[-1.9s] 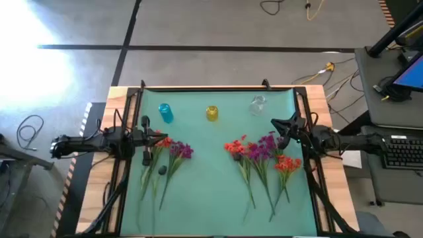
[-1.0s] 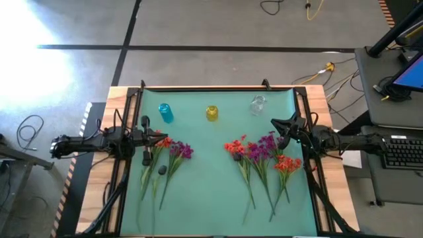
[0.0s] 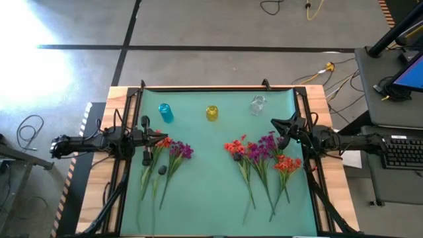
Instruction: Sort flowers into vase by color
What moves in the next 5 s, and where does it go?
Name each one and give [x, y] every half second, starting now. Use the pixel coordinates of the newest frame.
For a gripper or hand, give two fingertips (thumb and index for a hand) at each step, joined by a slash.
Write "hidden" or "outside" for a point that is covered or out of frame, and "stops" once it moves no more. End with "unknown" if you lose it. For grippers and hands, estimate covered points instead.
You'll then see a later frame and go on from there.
robot's left gripper: [168, 136]/[168, 136] [166, 134]/[166, 134] [142, 118]/[142, 118] [144, 117]/[144, 117] [168, 129]/[168, 129] [185, 137]/[185, 137] [196, 140]/[196, 140] [205, 140]/[205, 140] [199, 142]/[199, 142] [199, 139]/[199, 139] [199, 139]/[199, 139]
robot's right gripper: [270, 122]/[270, 122] [270, 122]/[270, 122] [270, 122]/[270, 122] [270, 121]/[271, 121] [271, 121]/[271, 120] [266, 130]/[266, 130] [255, 130]/[255, 129] [252, 133]/[253, 132] [251, 143]/[253, 142] [254, 175]/[261, 171] [261, 180]/[269, 176]

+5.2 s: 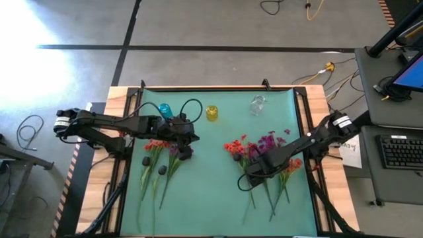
purple flower bunch: [260, 163] [260, 163] [259, 163] [256, 162] [255, 151] [255, 127] [246, 116] [238, 105] [230, 93] [226, 84] [224, 81]
robot's left gripper: [199, 139]/[199, 139] [199, 139]/[199, 139] [199, 139]/[199, 139] [199, 139]/[199, 139] [199, 139]/[199, 139] [199, 139]/[199, 139] [199, 139]/[199, 139] [195, 142]/[195, 142] [184, 145]/[184, 145] [176, 141]/[176, 141] [173, 136]/[173, 136]
robot's right gripper: [261, 179]/[270, 174] [257, 182]/[266, 176] [257, 181]/[264, 177] [261, 179]/[261, 179] [259, 166]/[260, 166] [257, 141]/[257, 141] [253, 123]/[253, 122] [234, 116]/[234, 115] [221, 105]/[222, 104] [216, 92]/[217, 91] [216, 90]/[217, 90]

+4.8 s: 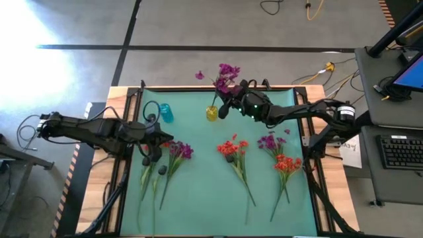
purple flower bunch: [224, 80] [223, 81] [223, 81] [223, 86] [222, 91] [223, 91] [224, 89] [225, 88] [225, 84] stops
robot's left gripper: [173, 138]/[173, 138] [173, 135]/[173, 135] [174, 136]/[174, 136] [175, 135]/[175, 135] [175, 135]/[175, 135] [175, 135]/[175, 135] [176, 135]/[176, 135] [175, 139]/[175, 139] [171, 156]/[171, 156] [167, 165]/[167, 165] [168, 170]/[168, 171]
robot's right gripper: [216, 90]/[217, 89] [216, 90]/[217, 89] [216, 90]/[217, 90] [216, 92]/[217, 90] [215, 98]/[220, 92] [217, 103]/[224, 93] [223, 106]/[231, 95] [225, 116]/[232, 107] [234, 141]/[240, 133] [242, 150]/[249, 142] [245, 159]/[251, 150]

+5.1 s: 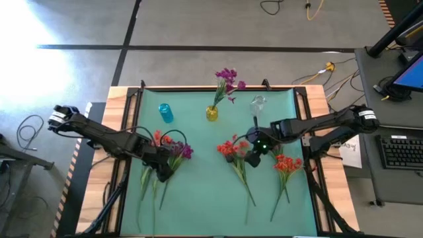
black tulip: [157, 188] [157, 188] [157, 188] [157, 188] [157, 188] [158, 189] [159, 189] [174, 186] [183, 154] [172, 119] [151, 86]
robot's left gripper: [167, 170]/[168, 172] [158, 184]/[160, 186] [152, 191]/[154, 192] [152, 190]/[156, 193] [152, 190]/[156, 193] [156, 193]/[156, 193] [152, 189]/[152, 189] [179, 185]/[179, 185] [185, 147]/[185, 147] [176, 112]/[176, 112] [152, 82]/[152, 82]
robot's right gripper: [245, 161]/[252, 152] [249, 172]/[255, 162] [248, 171]/[254, 162] [250, 175]/[255, 165] [249, 174]/[255, 164] [249, 174]/[255, 163] [247, 172]/[252, 161] [242, 171]/[245, 159] [238, 169]/[241, 156] [234, 166]/[237, 152] [233, 163]/[237, 150]

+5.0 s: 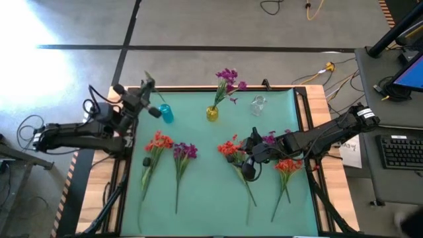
black tulip: [151, 86] [148, 78] [142, 76] [149, 77] [150, 77] [153, 80] [155, 87] [157, 90] [154, 86] [151, 82] [151, 82]
robot's left gripper: [152, 82]/[152, 82] [150, 78]/[150, 78] [144, 76]/[144, 76] [151, 77]/[151, 77] [151, 77]/[151, 77] [153, 81]/[153, 81] [155, 86]/[158, 87] [156, 90]/[163, 95] [151, 97]/[158, 102] [159, 113]/[164, 119] [156, 128]/[162, 132]

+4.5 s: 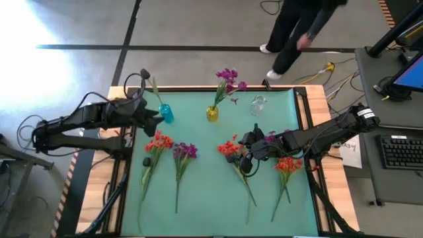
hand on the left: outside outside outside [269, 6]/[266, 8] [261, 5]/[258, 8] [248, 5]/[244, 7] [260, 6]/[256, 9] [269, 7]/[265, 10] [267, 7]/[264, 10] outside outside
hand on the right: [298, 45]/[299, 50] [300, 46]/[301, 50] [302, 46]/[303, 51] [304, 46]/[305, 50] [308, 40]/[309, 44] [322, 28]/[323, 34] outside outside [315, 25]/[317, 30] [241, 24]/[245, 29] [165, 16]/[169, 20]
robot's left gripper: [159, 113]/[164, 119] [156, 128]/[162, 132] [164, 149]/[168, 155] [164, 157]/[169, 163] [159, 171]/[163, 179] [157, 182]/[162, 189] [161, 183]/[166, 191] [161, 180]/[166, 188] stops
robot's right gripper: [232, 156]/[238, 143] [234, 162]/[239, 150] [255, 170]/[265, 163] [254, 184]/[265, 178] [274, 201]/[286, 192] [282, 202]/[296, 195] [281, 194]/[294, 188] [279, 186]/[291, 183] [281, 187]/[285, 186] [283, 188]/[284, 188] [288, 184]/[288, 184]

